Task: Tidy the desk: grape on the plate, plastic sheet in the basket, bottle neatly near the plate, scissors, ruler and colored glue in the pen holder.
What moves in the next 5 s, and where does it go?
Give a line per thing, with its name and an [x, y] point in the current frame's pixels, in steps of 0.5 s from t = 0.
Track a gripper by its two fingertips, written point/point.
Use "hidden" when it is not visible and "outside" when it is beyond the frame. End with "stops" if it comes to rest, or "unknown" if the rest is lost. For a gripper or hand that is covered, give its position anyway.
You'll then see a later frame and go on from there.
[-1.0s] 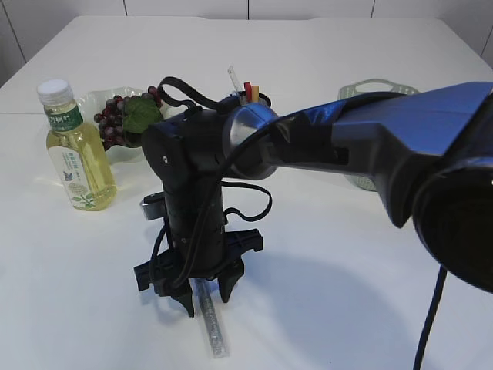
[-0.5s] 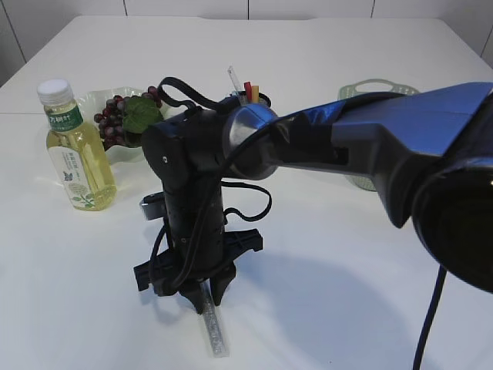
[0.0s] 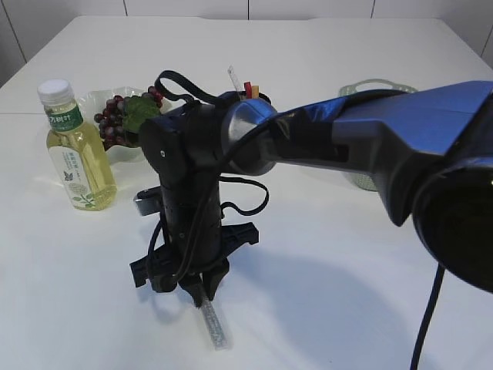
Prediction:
silver glitter glue tube: [206, 304] [188, 274] [195, 256] [218, 155] [228, 68] [232, 29] [248, 48] [248, 61] [252, 99] [254, 120] [254, 120]
robot's right gripper: [198, 300]/[207, 296] [179, 270]/[187, 263] [187, 263]/[194, 254] [210, 161]/[218, 156] [230, 69]/[238, 66] [229, 27]/[237, 24] [246, 50]/[252, 48] [243, 59]/[249, 57] [241, 63]/[255, 58] [238, 75]/[259, 69] [259, 81]/[282, 76]

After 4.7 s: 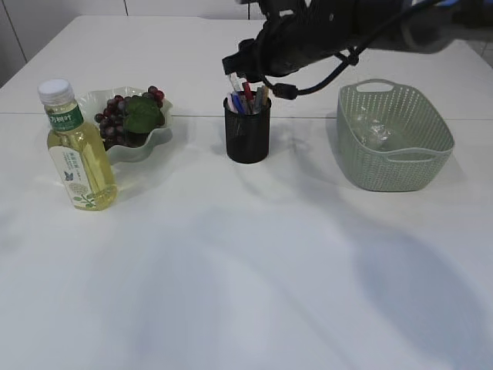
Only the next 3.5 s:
robot's right gripper: [240, 70]/[262, 64] [265, 71]/[290, 65] outside outside outside stops

